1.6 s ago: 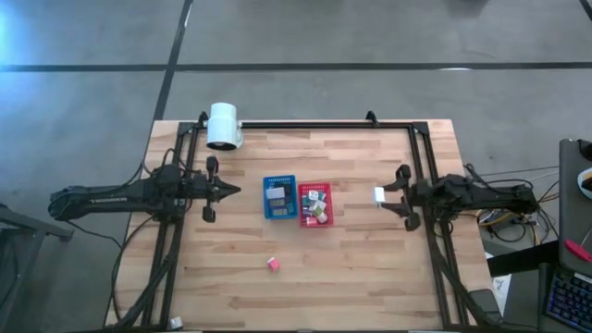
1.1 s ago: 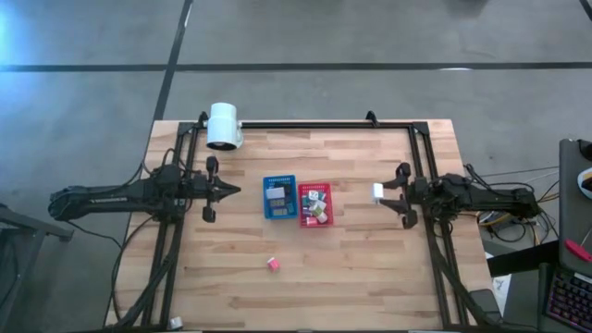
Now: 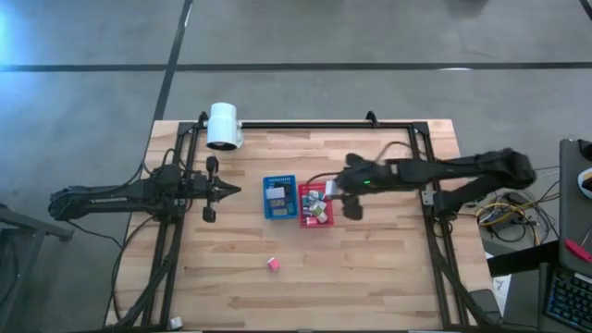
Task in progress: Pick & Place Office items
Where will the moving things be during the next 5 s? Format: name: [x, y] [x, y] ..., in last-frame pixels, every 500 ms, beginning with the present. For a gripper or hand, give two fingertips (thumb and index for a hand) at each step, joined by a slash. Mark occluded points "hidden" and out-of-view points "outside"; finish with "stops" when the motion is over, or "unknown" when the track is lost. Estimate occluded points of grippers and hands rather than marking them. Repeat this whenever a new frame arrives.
white cube: [330, 189] [321, 194] [314, 199] stops
robot's left gripper: [241, 189]/[241, 190] [241, 189]/[241, 190] [241, 189]/[241, 190] [241, 189]/[241, 190] [241, 189]/[241, 190] [241, 190]/[241, 191] [242, 190]/[241, 191] [242, 189]/[242, 189] [242, 186]/[242, 186] [243, 187]/[243, 188] [256, 202]/[256, 204]
robot's right gripper: [333, 195]/[334, 183] [323, 200]/[324, 189] [323, 203]/[323, 193] [323, 205]/[323, 190] [325, 197]/[325, 182] [353, 171]/[353, 163] [378, 181]/[378, 181] [372, 183]/[372, 183] stops

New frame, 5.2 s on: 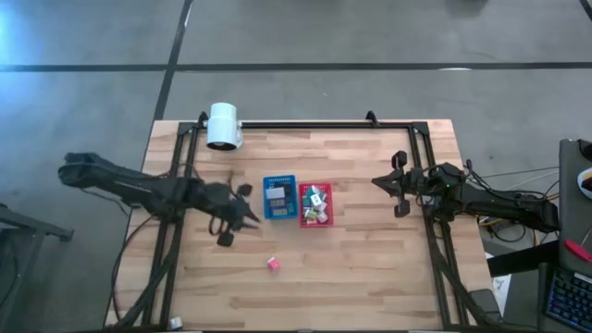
pink cube: [273, 265] [273, 265] [273, 265] hidden hidden hidden [240, 203] [230, 191] [229, 191] [233, 178] hidden
robot's left gripper: [261, 221]/[259, 227] [275, 247]/[266, 261] [278, 257]/[269, 269] [280, 262]/[271, 273] [276, 264]/[270, 270] [271, 236]/[267, 244] [244, 199]/[243, 209] [233, 188]/[233, 197] [233, 187]/[233, 196] [244, 172]/[245, 181] [308, 191]/[307, 200]

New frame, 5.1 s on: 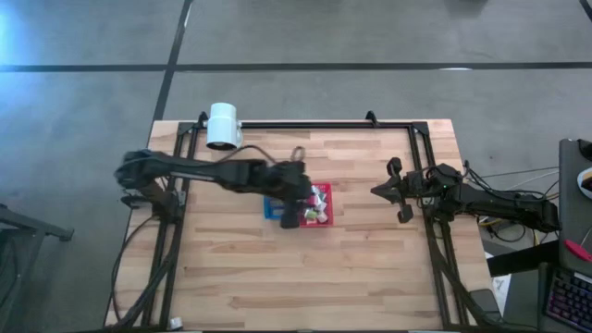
robot's left gripper: [314, 195]/[313, 204] [322, 207]/[321, 215] [320, 209]/[319, 217] [320, 195]/[316, 214] [276, 181]/[274, 192] [241, 186]/[241, 186] [233, 186]/[233, 186] [235, 191]/[235, 192] [233, 192]/[233, 192] [226, 187]/[226, 188] [227, 181]/[227, 181]

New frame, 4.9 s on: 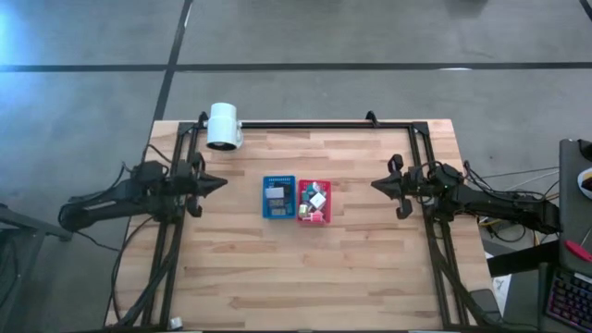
hand on the left: outside outside outside [69, 108]/[81, 111] [60, 65]/[70, 68] [97, 64]/[105, 70] [154, 50]/[160, 54] [190, 37]/[193, 40] outside outside outside
hand on the right: outside outside [35, 236]/[38, 245] outside outside outside outside outside [240, 23]/[233, 28] outside [392, 7]/[387, 12]
robot's left gripper: [227, 181]/[227, 182] [233, 182]/[233, 183] [222, 220]/[222, 220] [203, 260]/[203, 261] [196, 312]/[196, 314] [179, 326]/[179, 326] [172, 328]/[172, 328] [176, 327]/[176, 327] [187, 315]/[187, 315] outside [200, 330]/[200, 330]

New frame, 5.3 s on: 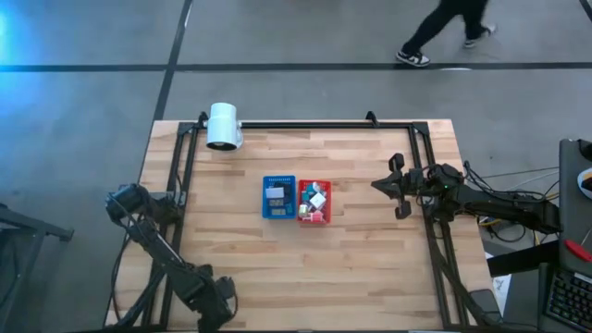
robot's left gripper: [209, 304]/[209, 304] [211, 283]/[211, 283] [191, 279]/[191, 280] [194, 278]/[194, 278] [214, 270]/[214, 270] [235, 263]/[235, 263] [258, 253]/[258, 254] [270, 251]/[271, 255] [260, 246]/[269, 262] [258, 243]/[268, 260] [259, 247]/[264, 258]

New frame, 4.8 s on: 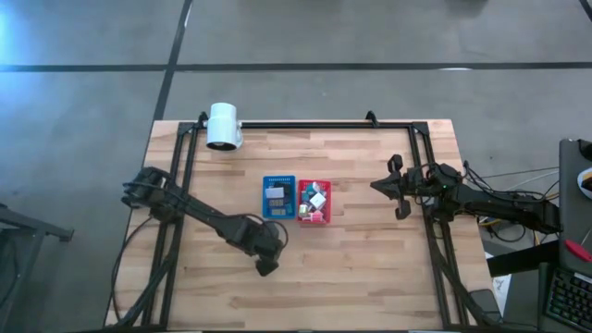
gray block of staples: hidden hidden [262, 228] [242, 185] [233, 178] [234, 187] [235, 192] [236, 196] [236, 185] [258, 171] [288, 169]
robot's left gripper: [259, 244]/[267, 259] [263, 251]/[264, 259] [269, 222]/[268, 231] [246, 172]/[246, 182] [236, 178]/[236, 186] [241, 187]/[242, 195] [240, 193]/[240, 201] [240, 194]/[239, 202] [237, 188]/[236, 196] [257, 162]/[259, 171] [299, 175]/[299, 183]

